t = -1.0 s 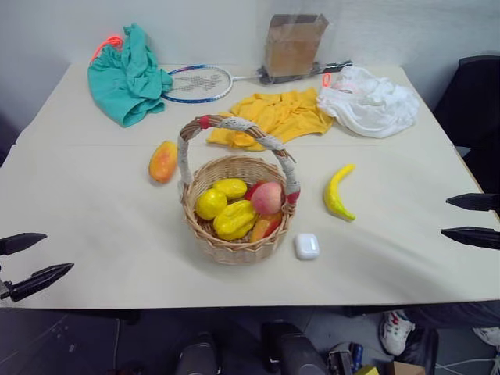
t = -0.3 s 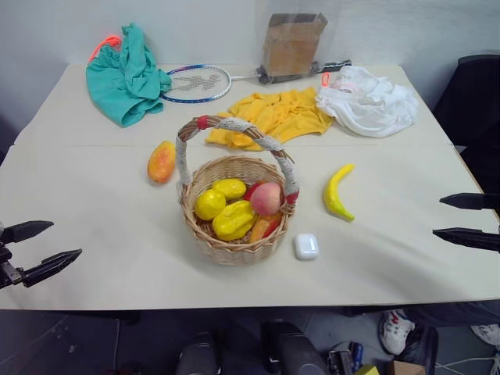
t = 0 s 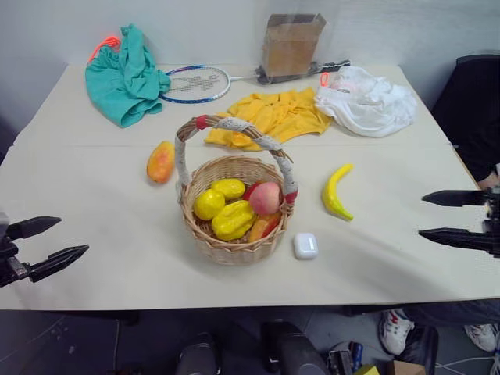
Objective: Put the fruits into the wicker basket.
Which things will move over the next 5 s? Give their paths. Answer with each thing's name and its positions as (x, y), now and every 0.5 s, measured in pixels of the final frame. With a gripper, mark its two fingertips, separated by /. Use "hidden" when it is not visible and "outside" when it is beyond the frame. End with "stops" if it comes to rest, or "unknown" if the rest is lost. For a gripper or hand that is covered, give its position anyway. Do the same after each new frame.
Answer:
white earbuds case: (306, 246) (306, 246) (306, 246) (392, 221) (401, 224) (403, 226) (410, 226) (411, 227) (407, 225) (410, 230) (404, 226)
orange-yellow mango: (162, 162) (162, 162) (162, 162) (166, 162) (161, 163) (163, 161) (170, 157) (170, 151) (151, 162) (201, 207) (231, 210)
wicker basket: (237, 199) (237, 199) (237, 199) (240, 199) (236, 199) (237, 196) (244, 195) (245, 195) (242, 195) (247, 195) (240, 196)
left gripper: (62, 219)/(90, 246) (180, 216)/(184, 268) (207, 202)/(209, 255) (222, 198)/(222, 254) (194, 146)/(205, 193) (152, 131)/(172, 153) (176, 155)/(184, 164) (171, 158)/(177, 166) (149, 165)/(155, 182) (188, 195)/(194, 231) (213, 182)/(222, 219)
right gripper: (421, 198)/(418, 232) (295, 216)/(295, 254) (296, 230)/(295, 259) (387, 210)/(375, 227) (408, 191)/(387, 207) (393, 137)/(379, 172) (379, 94)/(372, 145) (380, 84)/(373, 138) (379, 100)/(374, 150) (380, 142)/(385, 193) (374, 154)/(378, 204)

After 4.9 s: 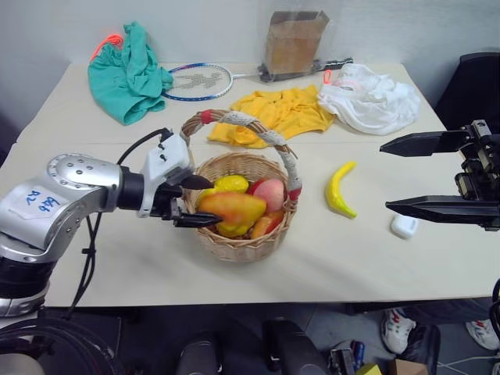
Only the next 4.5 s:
orange-yellow mango: (232, 208) (229, 217) (226, 225) (230, 225) (230, 227) (225, 226) (224, 225) (222, 227) (240, 210) (291, 165)
yellow banana: (335, 191) (335, 191) (335, 191) (365, 210) (329, 215) (259, 199) (239, 203) (237, 213) (256, 196) (310, 156)
wicker basket: (240, 196) (240, 196) (240, 196) (244, 197) (243, 198) (239, 196) (237, 196) (234, 197) (257, 180) (320, 139)
left gripper: (215, 186)/(224, 220) (207, 167)/(211, 219) (202, 150)/(201, 216) (203, 152)/(198, 216) (205, 153)/(196, 216) (204, 151)/(195, 212) (202, 145)/(196, 206) (202, 138)/(196, 200) (203, 133)/(197, 195) (206, 128)/(200, 189)
right gripper: (379, 149)/(385, 205) (353, 173)/(347, 203) (331, 191)/(316, 200) (371, 219)/(359, 232) (346, 226)/(336, 250) (279, 206)/(268, 234) (278, 201)/(272, 226) (286, 182)/(278, 207) (297, 157)/(289, 171) (359, 130)/(352, 139)

